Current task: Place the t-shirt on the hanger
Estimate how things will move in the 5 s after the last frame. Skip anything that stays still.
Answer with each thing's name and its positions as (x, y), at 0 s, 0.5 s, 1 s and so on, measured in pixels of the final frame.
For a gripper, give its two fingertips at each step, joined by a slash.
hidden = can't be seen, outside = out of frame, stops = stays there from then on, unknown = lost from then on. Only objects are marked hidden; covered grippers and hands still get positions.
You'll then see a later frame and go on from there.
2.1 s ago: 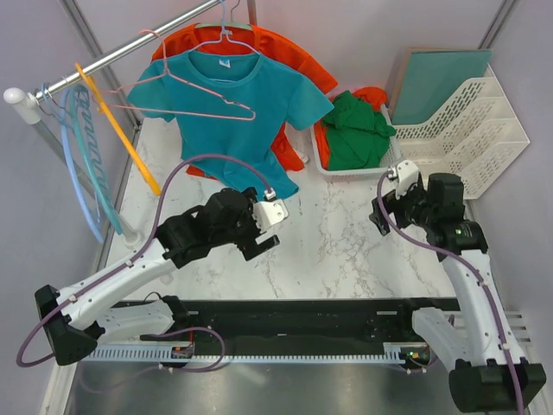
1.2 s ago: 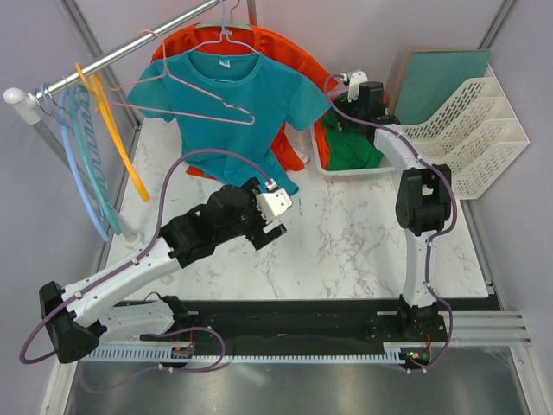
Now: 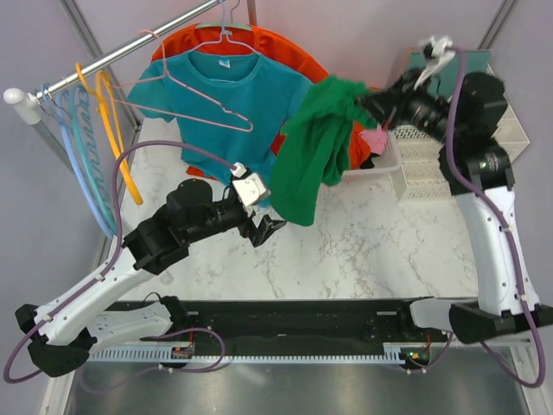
green t-shirt: (318, 144) (326, 217) (326, 217) (312, 226) (295, 238) (289, 241) stops
robot's left gripper: (269, 190)/(286, 220) (275, 241)/(277, 269) (281, 240)/(282, 263) (261, 244)/(261, 244) (289, 227)/(285, 252) (309, 214)/(315, 228) (312, 221)/(317, 236) (323, 222)/(327, 240) (295, 212)/(305, 224) (303, 219)/(309, 226) (313, 216)/(313, 216)
robot's right gripper: (359, 94)/(359, 94) (366, 210)/(386, 210) (363, 223)/(380, 223) (368, 227)/(385, 226) (364, 224)/(379, 223) (364, 220)/(378, 220) (359, 232)/(369, 234) (355, 235)/(359, 237) (359, 229)/(368, 231) (359, 235)/(365, 236) (361, 234)/(361, 234)

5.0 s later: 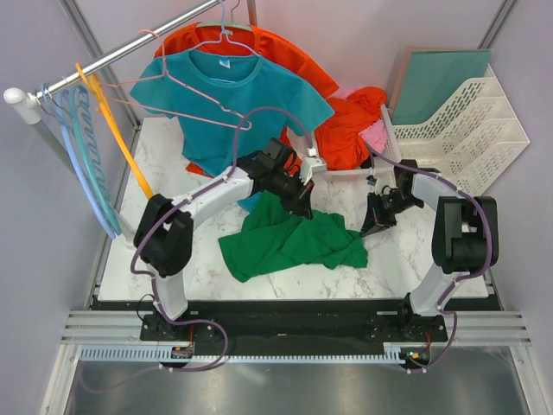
green t-shirt: (289, 239) (283, 235) (277, 234) (276, 236) (276, 236) (276, 236) (275, 236) (274, 236) stops
robot's left gripper: (313, 218)/(313, 218) (302, 185)/(302, 185) (250, 220)/(250, 220) (217, 219)/(218, 221) (246, 228)/(252, 248) (265, 243)/(267, 264) (270, 246)/(270, 246) (234, 209)/(234, 209) (217, 226)/(217, 226) (219, 229)/(219, 229) (226, 217)/(226, 217)
robot's right gripper: (361, 235)/(361, 235) (359, 174)/(359, 174) (354, 195)/(367, 190) (342, 222)/(352, 208) (336, 227)/(347, 219) (333, 226)/(342, 218) (337, 222)/(337, 222) (321, 236)/(323, 227) (321, 217)/(324, 202) (299, 227)/(298, 210) (309, 219)/(309, 219)

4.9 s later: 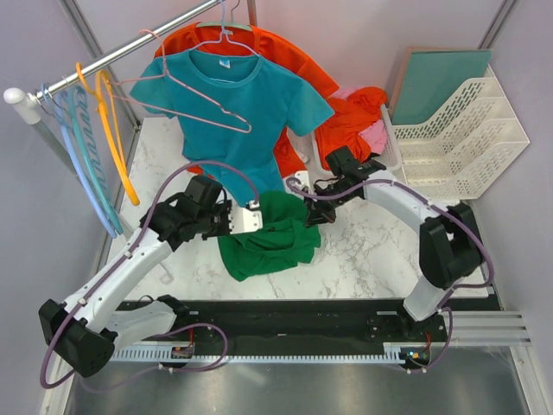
green t-shirt: (270, 236) (289, 200) (325, 146) (331, 178) (322, 216) (316, 241) stops
pink wire hanger: (175, 93) (175, 93) (175, 93) (175, 93) (175, 93) (175, 93) (175, 93) (175, 93) (171, 87) (167, 71) (187, 73)
robot's left gripper: (224, 222)/(224, 222) (248, 151)/(248, 151) (234, 89)/(234, 89) (250, 209)/(250, 209) (249, 251)/(249, 251) (244, 252)/(244, 252) (243, 256)/(243, 256) stops
robot's right gripper: (306, 224)/(306, 224) (351, 135)/(351, 135) (432, 49)/(432, 49) (375, 162)/(375, 162) (355, 225)/(355, 225) (319, 142)/(338, 118) (226, 113)/(245, 88) (215, 115)/(230, 92) (215, 116)/(219, 111) (217, 99)/(217, 99) (234, 101)/(234, 101)

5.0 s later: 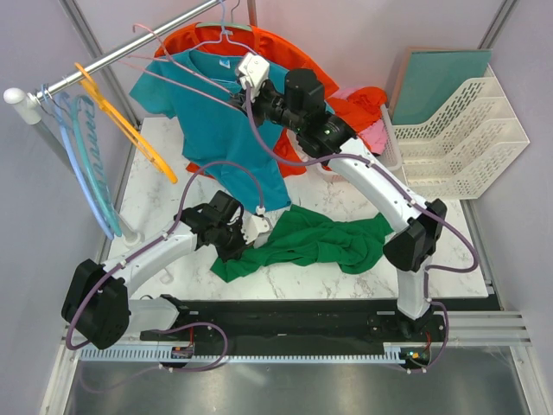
green t-shirt: (316, 241) (316, 241) (315, 241) (307, 238) stops
pink wire hanger: (182, 73) (244, 76) (351, 154) (343, 183) (328, 196) (312, 209) (311, 218) stops
robot's left gripper: (239, 257)/(239, 257) (239, 257)/(239, 257) (241, 246)/(241, 246) (231, 219)/(231, 219) (230, 216)/(230, 216) (232, 217)/(232, 217) (236, 218)/(236, 219) (238, 216)/(242, 221) (242, 221)/(249, 226) (244, 218)/(251, 222) (247, 219)/(249, 220)
robot's right gripper: (231, 99)/(231, 99) (301, 106)/(301, 106) (400, 173)/(400, 173) (391, 198)/(391, 198) (368, 230)/(368, 230) (359, 224)/(359, 224) (354, 233)/(354, 233) (351, 230)/(351, 230) stops

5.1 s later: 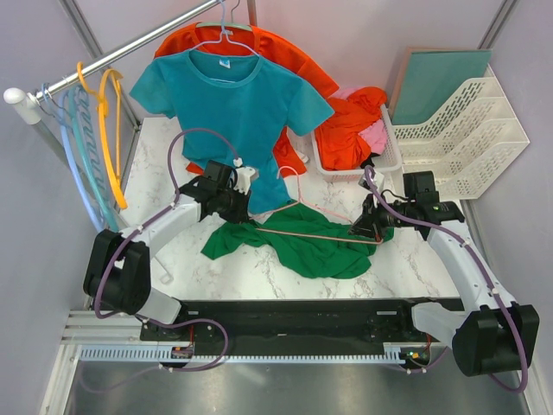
green t-shirt: (304, 240) (305, 240) (307, 239) (301, 241) (296, 241) (295, 240) (295, 241) (296, 242) (294, 239) (285, 232) (285, 232)
pink wire hanger: (308, 216) (304, 218) (298, 220) (296, 224) (291, 225) (291, 223) (292, 225) (291, 227) (286, 218) (274, 192) (273, 192)
robot's left gripper: (248, 220)/(248, 220) (261, 218)/(261, 218) (275, 206)/(275, 206) (290, 213)/(293, 221) (216, 213)/(230, 238) (240, 214)/(247, 235) (245, 206)/(251, 224) (259, 210)/(264, 234) (266, 218)/(266, 218) (258, 193)/(258, 193) (258, 194)/(258, 194)
robot's right gripper: (348, 231)/(348, 231) (340, 231)/(340, 231) (335, 234)/(335, 234) (330, 241)/(330, 241) (329, 238)/(329, 238) (329, 236)/(329, 236) (332, 238)/(332, 238) (329, 238)/(329, 238) (325, 228)/(328, 213) (324, 232)/(330, 219) (288, 265)/(292, 239)

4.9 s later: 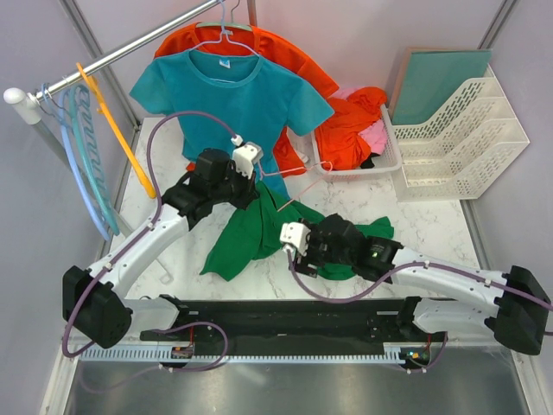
green t-shirt: (285, 232) (285, 232) (287, 231) (291, 229) (287, 232) (288, 232) (296, 231) (301, 227) (301, 223) (304, 222) (307, 222)
pink wire hanger: (273, 192) (272, 191) (271, 192) (270, 194) (263, 208) (263, 207) (271, 209) (280, 206) (283, 199) (288, 196) (292, 196)
robot's left gripper: (258, 194)/(258, 194) (256, 193)/(256, 193) (252, 195)/(252, 195) (247, 199)/(247, 199) (238, 204)/(238, 204) (233, 202)/(233, 202) (253, 203)/(253, 203) (267, 197)/(267, 197) (269, 191)/(269, 191) (279, 186)/(279, 186) (282, 187)/(282, 187)
robot's right gripper: (292, 263)/(297, 237) (285, 250)/(290, 226) (315, 216)/(315, 216) (342, 203)/(342, 203) (343, 204)/(343, 204) (346, 206)/(346, 206) (340, 205)/(340, 205) (338, 201)/(338, 201) (341, 186)/(347, 169) (319, 199)/(323, 177) (305, 184)/(305, 183)

